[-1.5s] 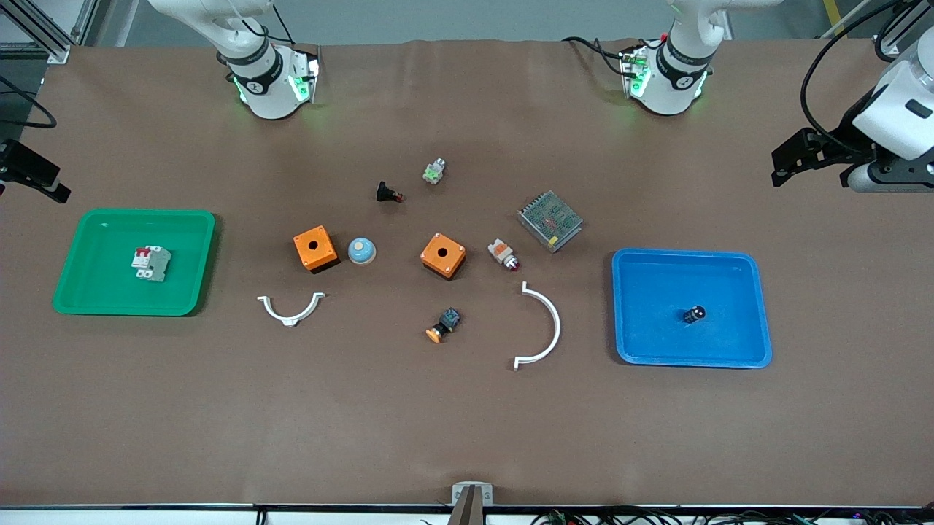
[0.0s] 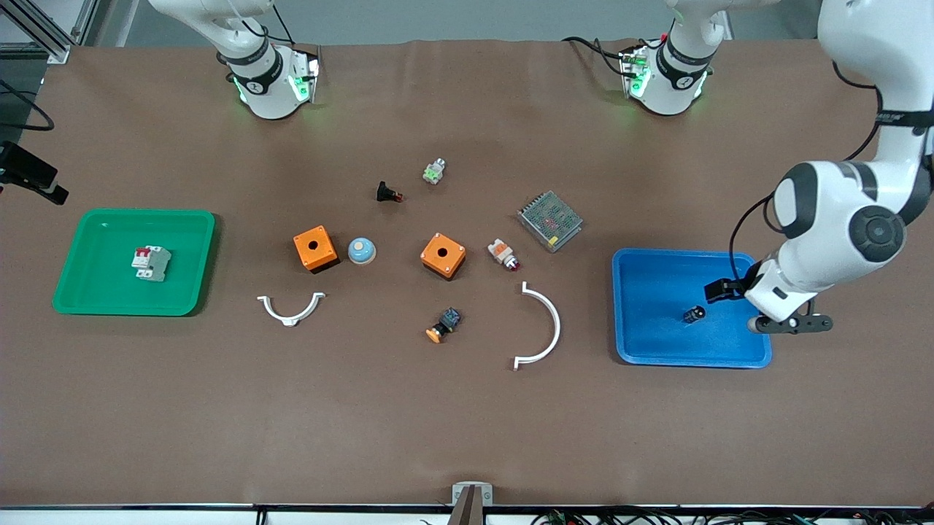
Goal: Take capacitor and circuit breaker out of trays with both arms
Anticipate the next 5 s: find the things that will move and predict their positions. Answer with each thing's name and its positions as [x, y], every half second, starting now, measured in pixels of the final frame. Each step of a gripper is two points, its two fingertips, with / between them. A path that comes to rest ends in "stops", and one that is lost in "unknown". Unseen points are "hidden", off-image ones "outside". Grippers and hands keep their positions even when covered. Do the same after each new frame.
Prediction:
small black capacitor: [695, 314] [695, 314] [695, 314] [695, 314] [634, 304] [572, 294] [534, 287] hidden hidden [511, 318] [511, 318]
white and red circuit breaker: [150, 262] [150, 262] [150, 262] [150, 262] [150, 262] [150, 262] [150, 262] [150, 262] [134, 256] [178, 262] [265, 282]
robot's left gripper: [710, 300]/[753, 298] [689, 317]/[721, 316] [686, 319]/[706, 319] [685, 318]/[700, 318] [681, 315]/[696, 316] [596, 300]/[612, 300] [520, 298]/[535, 296] [502, 320]/[517, 318] [499, 330]/[531, 325] [593, 345]/[641, 339] [711, 297]/[771, 294]
robot's right gripper: [1, 195]/[63, 199] [11, 205]/[67, 214] [19, 242]/[69, 248] [49, 246]/[92, 249] [94, 254]/[133, 257] [110, 256]/[148, 258] [120, 251]/[156, 253] [135, 254]/[154, 255] [122, 247]/[139, 247] [159, 252]/[178, 253] [289, 269]/[307, 271]

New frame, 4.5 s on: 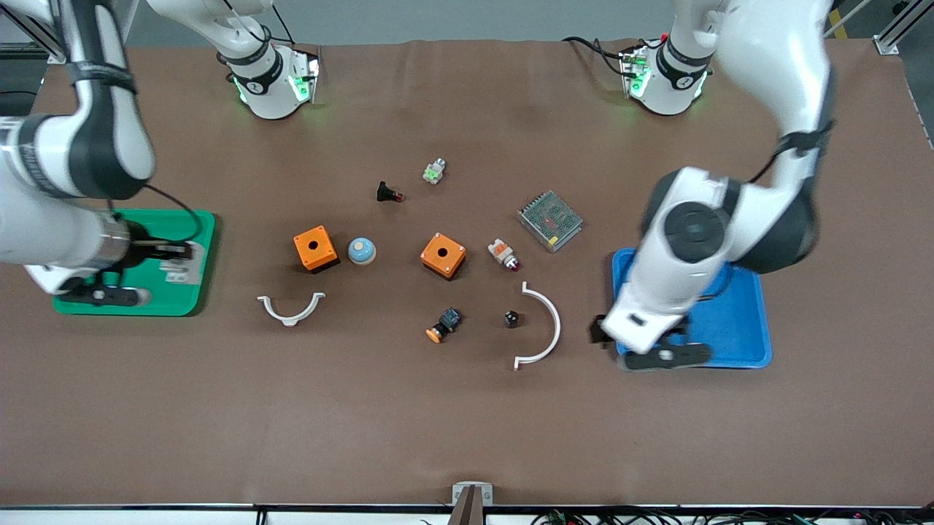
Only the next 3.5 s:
white and red circuit breaker: [181, 262] [271, 283] [362, 304] stops
robot's left gripper: [604, 344]/[653, 339] [718, 292]/[779, 290] [779, 229]/[841, 229] [771, 195]/[834, 196] [764, 188]/[827, 189] [764, 187]/[826, 189] [770, 185]/[834, 187] [774, 183]/[838, 184]
robot's right gripper: [170, 252]/[189, 254] [297, 271]/[315, 273] [354, 293]/[371, 295] [358, 295]/[375, 296] [332, 272]/[370, 276] [218, 217]/[262, 223] [105, 199]/[151, 201] [22, 171]/[82, 174]

